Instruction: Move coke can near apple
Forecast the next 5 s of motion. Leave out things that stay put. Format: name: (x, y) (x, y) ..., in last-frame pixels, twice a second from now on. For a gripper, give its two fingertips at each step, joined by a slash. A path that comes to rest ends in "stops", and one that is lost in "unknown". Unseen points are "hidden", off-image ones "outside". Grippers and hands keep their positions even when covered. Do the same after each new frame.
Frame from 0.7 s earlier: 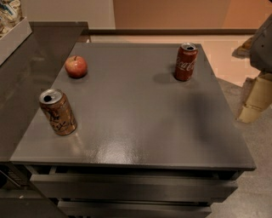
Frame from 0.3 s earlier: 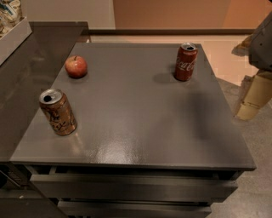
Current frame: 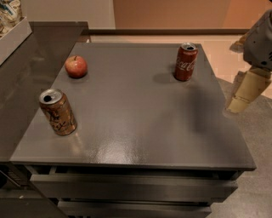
red Coca-Cola can: (186, 62) (186, 62) (186, 62) (186, 62) (186, 62) (186, 62) (186, 62) (181, 60) (168, 56) (152, 54) (128, 55)
robot gripper: (228, 113)/(231, 48) (212, 99)/(227, 43) (202, 88)/(218, 45) (195, 79)/(207, 49) (188, 71)/(195, 54) (181, 70)/(187, 56) (179, 66)/(183, 56) (174, 62)/(177, 54) (161, 58)/(165, 51) (145, 57)/(149, 49) (122, 59)/(127, 50)

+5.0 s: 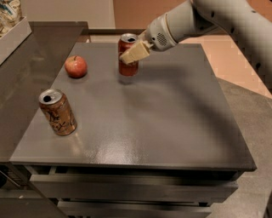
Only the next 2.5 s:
red Coca-Cola can: (128, 55) (115, 59) (102, 62) (93, 65) stops
robot gripper: (122, 59)/(127, 50) (109, 63)/(113, 53) (96, 67)/(100, 57) (88, 69)/(91, 59) stops

